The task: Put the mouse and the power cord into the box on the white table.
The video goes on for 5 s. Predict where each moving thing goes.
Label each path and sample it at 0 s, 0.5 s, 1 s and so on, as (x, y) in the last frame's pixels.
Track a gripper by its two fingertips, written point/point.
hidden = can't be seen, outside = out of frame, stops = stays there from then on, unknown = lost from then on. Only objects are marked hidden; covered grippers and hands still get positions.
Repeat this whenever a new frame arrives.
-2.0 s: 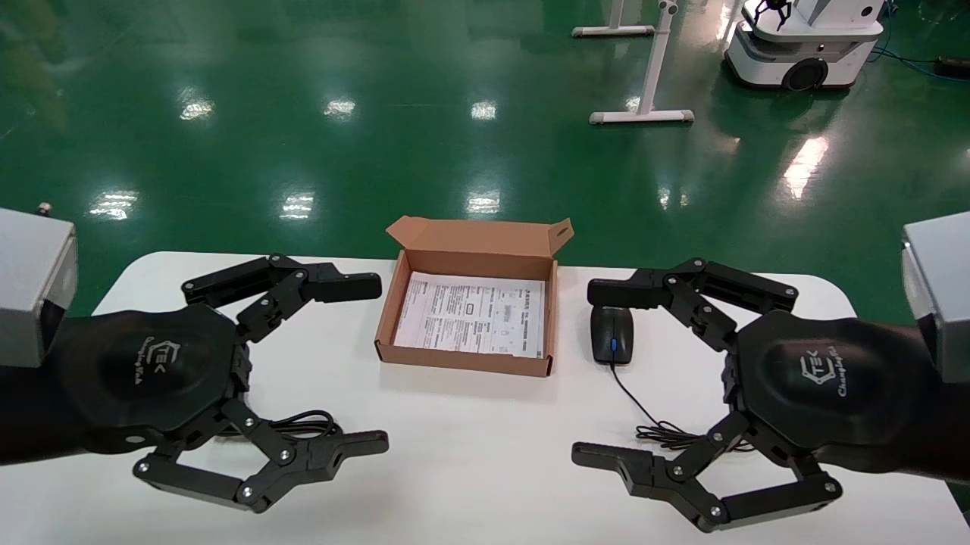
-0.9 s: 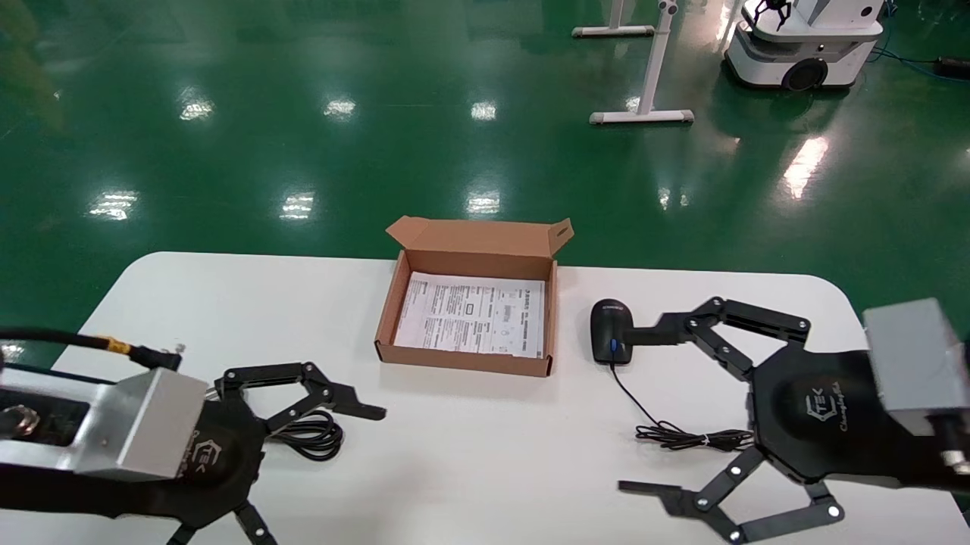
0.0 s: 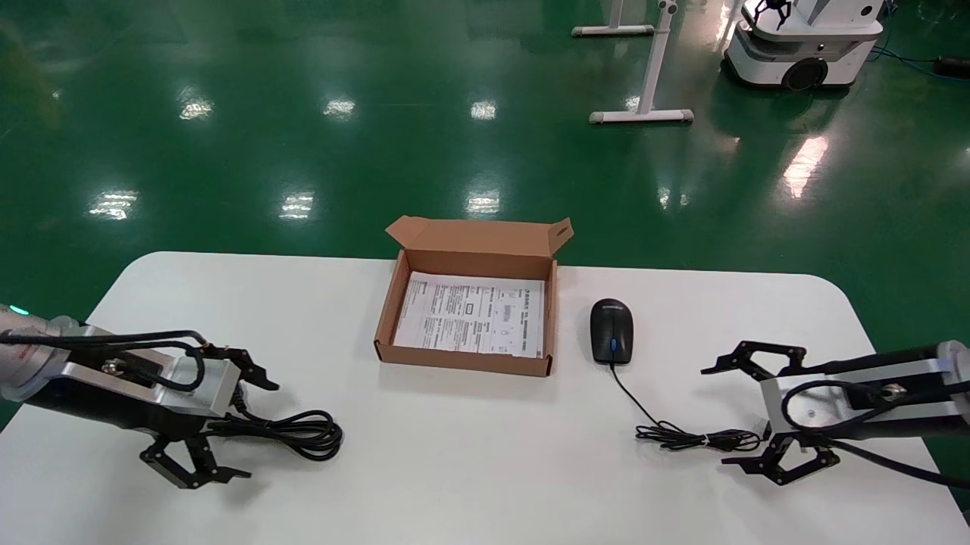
black wired mouse: (612, 333) (612, 333) (612, 333) (611, 331) (607, 326) (567, 298) (519, 264) (470, 230) (457, 292) (473, 315) (489, 315)
black bundled power cord: (277, 430) (277, 430) (277, 430) (277, 431) (277, 434) hidden hidden hidden (296, 3) (300, 8) (321, 43)
robot's left gripper: (241, 465)/(268, 396) (216, 465)/(243, 398) (216, 463)/(242, 399) (222, 459)/(243, 408) (233, 446)/(242, 422) (249, 410)/(251, 403) (287, 136)/(285, 131) outside outside (276, 20)/(272, 13) (278, 44)/(276, 37)
robot's right gripper: (729, 456)/(712, 385) (716, 461)/(697, 393) (719, 456)/(700, 392) (711, 451)/(697, 401) (703, 438)/(696, 416) (702, 407)/(700, 400) (666, 230)/(666, 225) (559, 169)/(559, 163) (493, 245)/(493, 239) (491, 275)/(490, 270) (491, 270)/(490, 260)

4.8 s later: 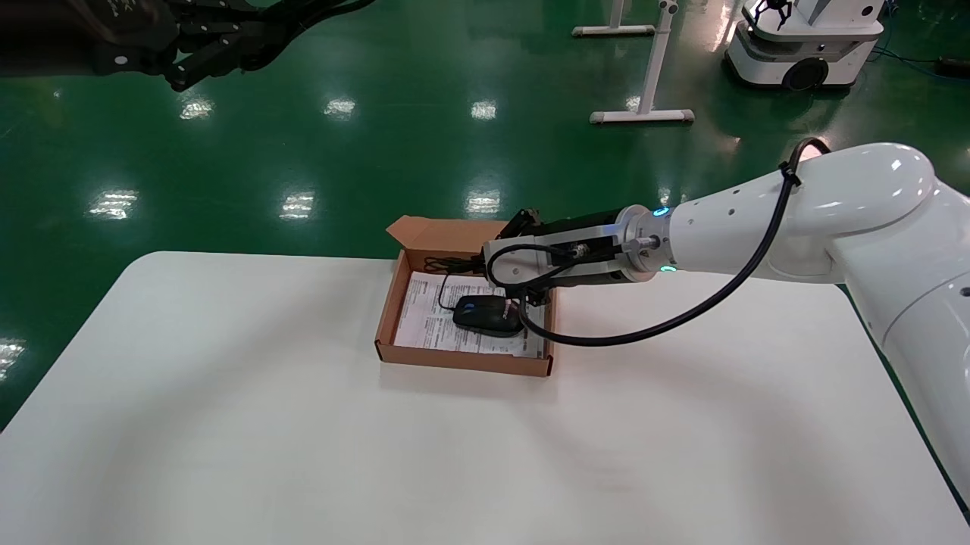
black bundled power cord: (305, 12) (345, 89) (437, 196) (492, 263) (484, 284) (473, 328) (471, 338) stops
robot's left gripper: (274, 29)/(271, 23) (305, 96)/(302, 89) (412, 222)/(411, 217) (468, 275)/(468, 270) (453, 288)/(453, 283) (447, 295)/(447, 288) (467, 301)/(463, 278) (467, 304)/(453, 254) (435, 317)/(418, 244) (384, 380)/(377, 275) (355, 448)/(358, 316)
robot's right gripper: (491, 268)/(490, 262) (505, 260)/(503, 241) (627, 201)/(634, 156) (713, 225)/(727, 163) (707, 250)/(717, 185) (689, 270)/(697, 205) (652, 268)/(666, 203) (621, 273)/(643, 204) (607, 301)/(629, 221) (604, 388)/(616, 279) (605, 445)/(610, 315)

